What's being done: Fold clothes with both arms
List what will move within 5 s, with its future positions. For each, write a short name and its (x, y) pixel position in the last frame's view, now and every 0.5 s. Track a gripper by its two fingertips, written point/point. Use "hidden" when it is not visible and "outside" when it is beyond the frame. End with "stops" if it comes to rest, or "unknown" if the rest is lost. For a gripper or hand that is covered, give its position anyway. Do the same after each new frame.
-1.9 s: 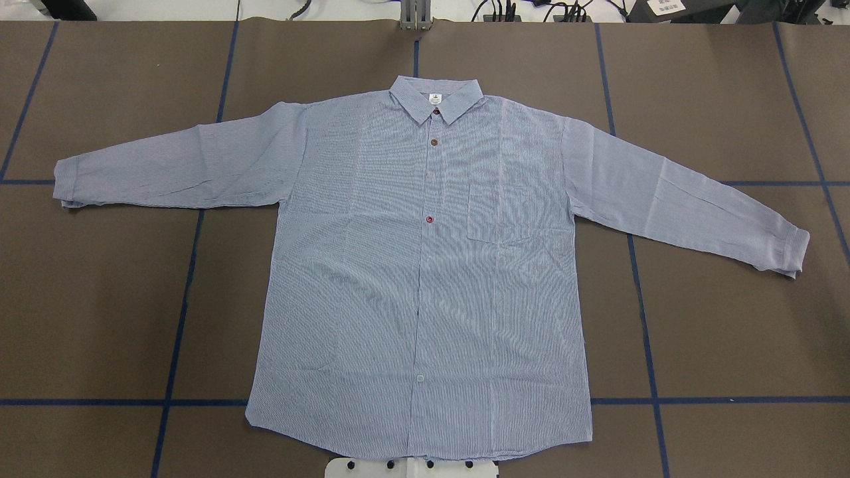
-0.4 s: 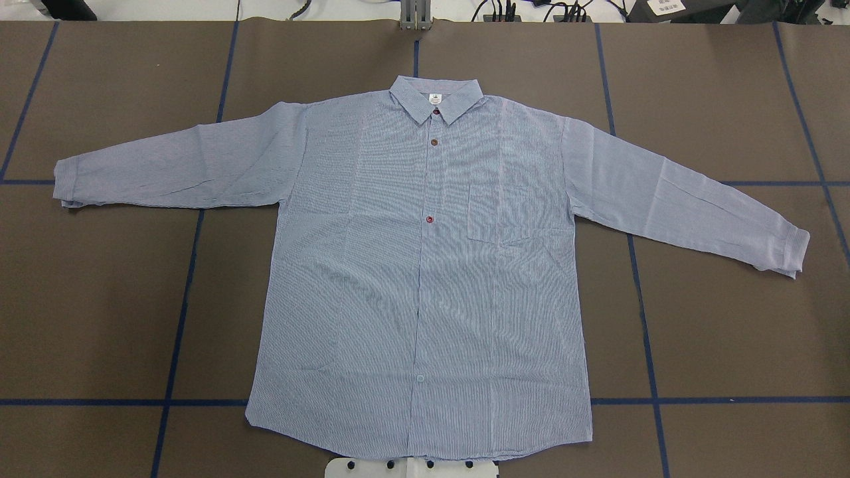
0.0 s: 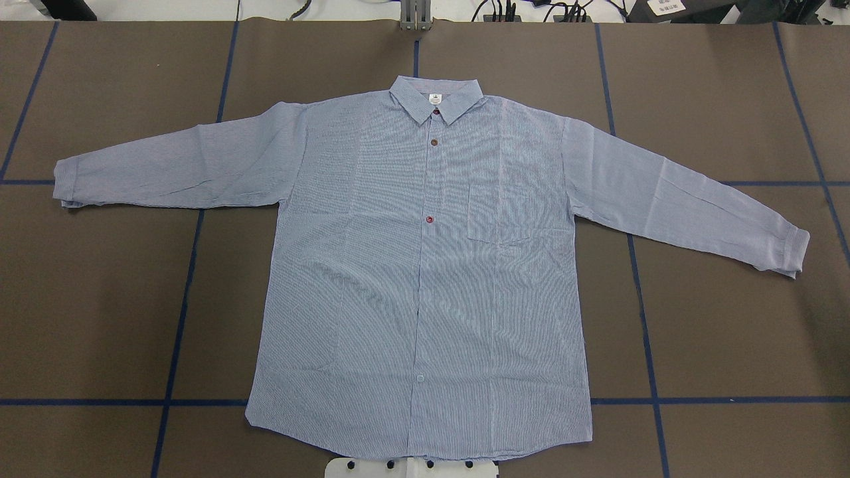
light blue striped shirt: (426, 255) (426, 255) (426, 255) (426, 255) (426, 255) (426, 255) (426, 255) (426, 255) (426, 255) (419, 256) (409, 257)
robot's right gripper: outside (817, 218)/outside (784, 232)/(828, 254) (781, 239)/(824, 262) (783, 246)/(826, 268) (777, 253)/(817, 274) (774, 257)/(806, 275) (775, 259)/(802, 274) (779, 262)/(780, 263) (732, 217)/(733, 218) (607, 159)/(608, 160)

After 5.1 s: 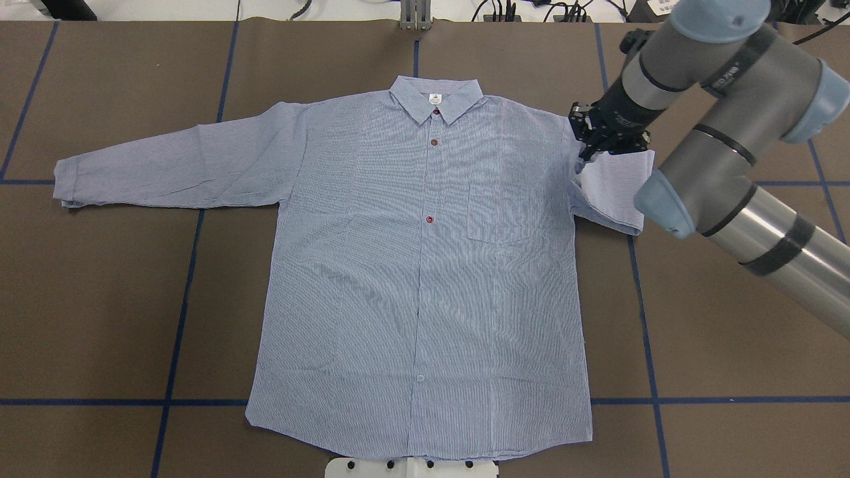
robot's left gripper: outside outside outside outside outside outside outside/(29, 150) (37, 181)/(80, 180) (38, 196)/(73, 194) (49, 198)/(67, 196) (52, 197)/(66, 196)
robot's right gripper: (585, 154)/(586, 155) (478, 132)/(480, 133) (413, 135)/(415, 136) (391, 146)/(392, 146) (369, 145)/(389, 152) (373, 142)/(419, 162) (458, 143)/(503, 166) (517, 136)/(562, 158) (525, 132)/(570, 155) (532, 129)/(577, 152) (537, 125)/(582, 148)

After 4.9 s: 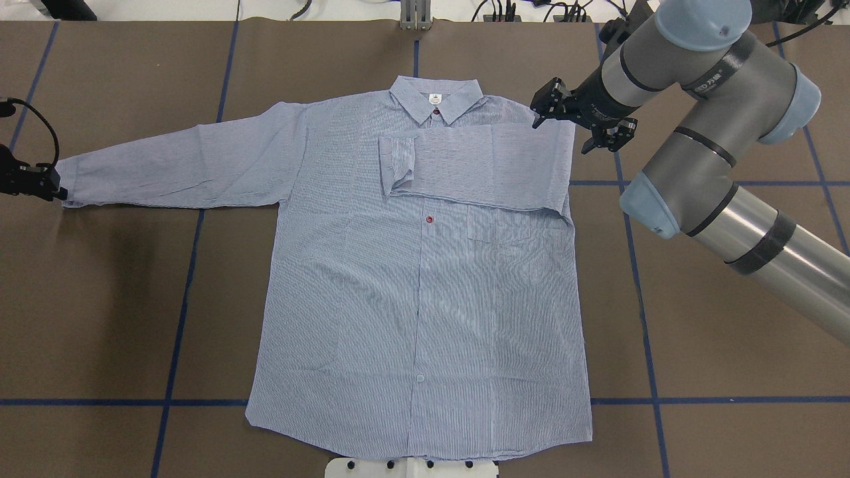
light blue striped shirt: (396, 262) (396, 262) (402, 264) (411, 269) (420, 274) (427, 278) stops
robot's left gripper: (52, 197)/(66, 196) (62, 193)/(63, 193) (108, 141)/(109, 141) (280, 114)/(280, 114) (437, 141)/(437, 141) (502, 152)/(503, 152) (518, 174)/(519, 174) (539, 189)/(541, 188) (539, 196)/(580, 185) (522, 187)/(570, 172) (395, 173)/(439, 164)
robot's right gripper: (537, 125)/(581, 149) (540, 125)/(585, 148) (551, 125)/(596, 148) (583, 127)/(628, 149) (647, 135)/(694, 154) (684, 136)/(731, 153) (686, 136)/(733, 153) (686, 137)/(733, 154) (683, 136)/(730, 153) (645, 153)/(691, 175) (568, 225)/(608, 265)

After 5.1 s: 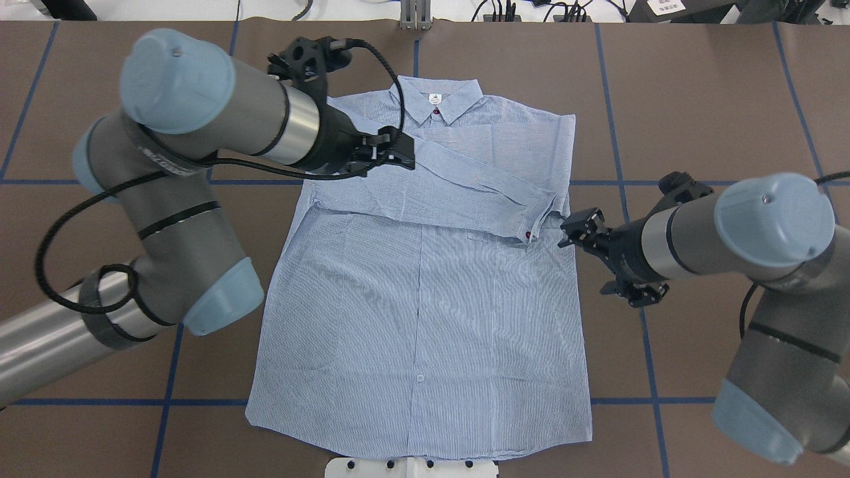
robot's left gripper: (370, 170)/(414, 163) (296, 167)/(338, 165) (282, 165)/(325, 162) (278, 163)/(321, 161) (274, 164)/(317, 162) (269, 166)/(312, 164) (263, 169)/(306, 166) (256, 188)/(300, 182) (223, 289)/(266, 279) (228, 380)/(272, 367) (225, 402)/(266, 391)
robot's right gripper: (564, 243)/(603, 284) (562, 324)/(599, 367) (567, 374)/(599, 411) (567, 405)/(600, 440) (570, 415)/(601, 448) (570, 425)/(598, 454) (577, 433)/(588, 445) (577, 440)/(577, 440) (577, 433)/(577, 433) stops

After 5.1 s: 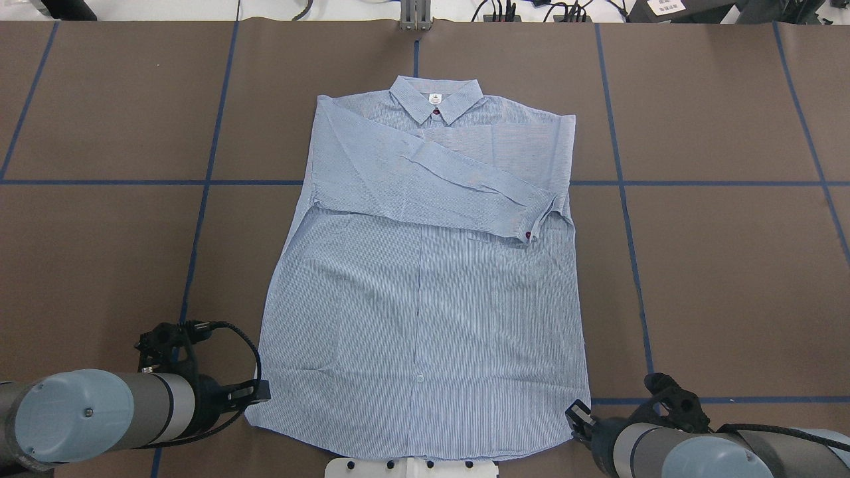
light blue striped shirt: (429, 279) (429, 279) (429, 279) (429, 279) (429, 282) (426, 295) (427, 294) (427, 260) (426, 227) (424, 209) (424, 197)
robot's left gripper: (226, 404)/(265, 393) (231, 415)/(268, 406) (242, 419)/(273, 412) (255, 416)/(262, 414) (260, 417)/(261, 416) (253, 433)/(254, 432) (263, 436)/(264, 435) (279, 342)/(280, 341) (254, 258)/(255, 257) (256, 190)/(257, 190) (269, 146)/(270, 145)
robot's right gripper: (578, 431)/(578, 432) (578, 431)/(578, 431) (578, 430)/(578, 430) (578, 429)/(579, 429) (585, 427)/(585, 428) (609, 419)/(609, 419) (619, 399)/(619, 399) (597, 326)/(597, 326) (572, 257)/(572, 258) (582, 190)/(583, 190) (577, 145)/(577, 146)

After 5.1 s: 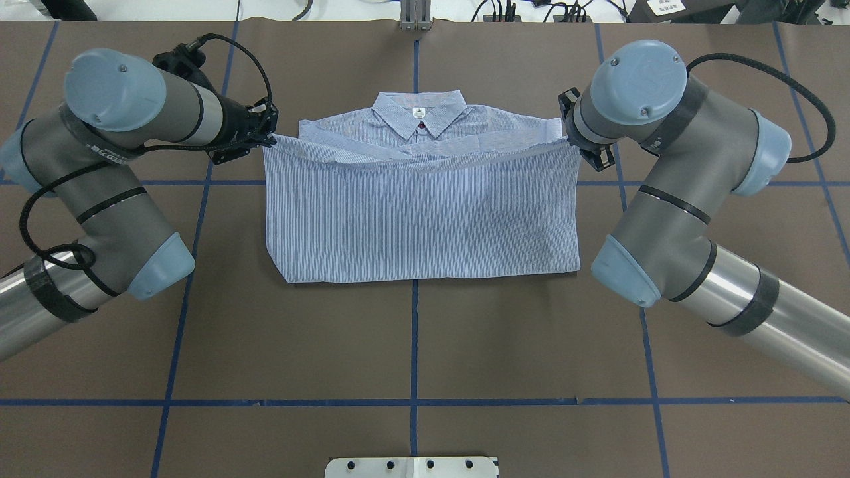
robot's left gripper: (272, 141)/(272, 140) (295, 124)/(296, 124) (300, 124)/(301, 124) (301, 123)/(305, 120) (293, 102)/(303, 93) (267, 81)/(280, 68) (261, 80)/(274, 67) (256, 85)/(269, 71) stops
robot's right gripper: (574, 140)/(574, 140) (565, 128)/(565, 129) (565, 130)/(565, 131) (560, 124)/(564, 131) (546, 98)/(574, 134) (553, 158)/(584, 197) (556, 227)/(588, 266) (559, 237)/(588, 273) (560, 240)/(585, 272) stops

